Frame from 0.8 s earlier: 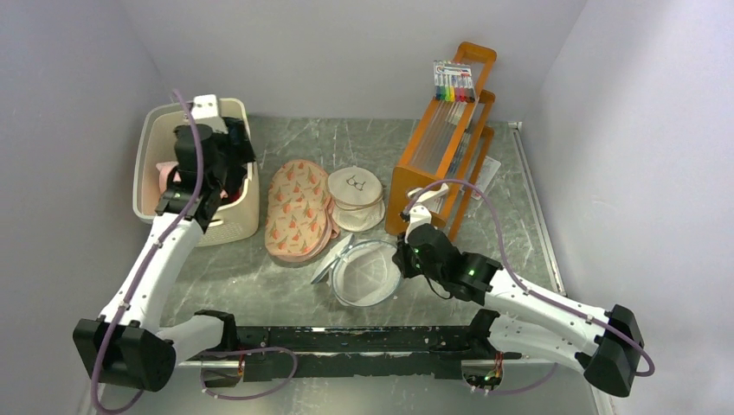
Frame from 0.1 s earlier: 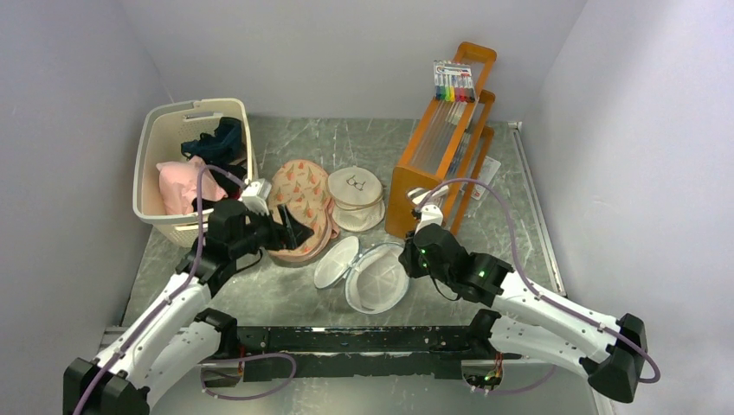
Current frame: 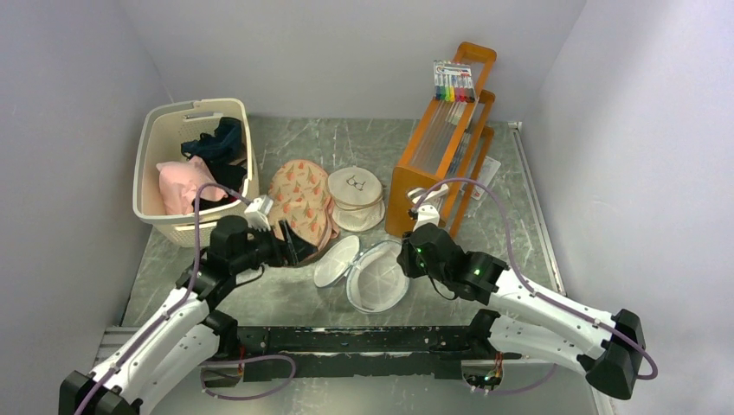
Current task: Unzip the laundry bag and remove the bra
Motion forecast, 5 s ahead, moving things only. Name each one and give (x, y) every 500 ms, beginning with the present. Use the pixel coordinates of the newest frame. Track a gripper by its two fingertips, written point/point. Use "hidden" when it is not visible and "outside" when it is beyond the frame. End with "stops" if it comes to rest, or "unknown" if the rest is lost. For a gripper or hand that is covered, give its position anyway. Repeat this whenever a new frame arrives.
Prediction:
white mesh laundry bag: (365, 273) (365, 273) (365, 271) (366, 269) (368, 267) (357, 256) (343, 244) (352, 252) (352, 259) stops
robot's left gripper: (298, 248)/(316, 248) (306, 281)/(320, 276) (312, 285)/(325, 275) (321, 286)/(328, 278) (328, 278)/(328, 278) (306, 229)/(306, 229) (298, 215)/(298, 215) (325, 222)/(325, 222) (357, 283)/(357, 283) (362, 288)/(363, 298) (365, 250)/(375, 280)
robot's right gripper: (398, 258)/(401, 257) (396, 257)/(402, 255) (395, 258)/(403, 255) (395, 259)/(403, 256) (394, 259)/(403, 256) (388, 259)/(394, 257) (375, 249)/(388, 244) (416, 217)/(441, 214) (431, 215)/(457, 214) stops

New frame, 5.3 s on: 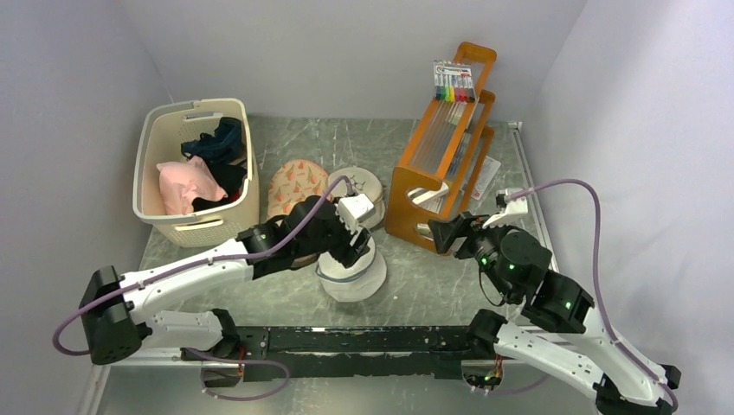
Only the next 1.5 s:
robot's left gripper: (355, 230)/(370, 251) (353, 268)/(372, 287) (359, 246)/(377, 266) (260, 147)/(290, 153)
robot's right gripper: (430, 219)/(457, 217) (420, 222)/(447, 219) (412, 223)/(440, 220) (414, 209)/(452, 203)

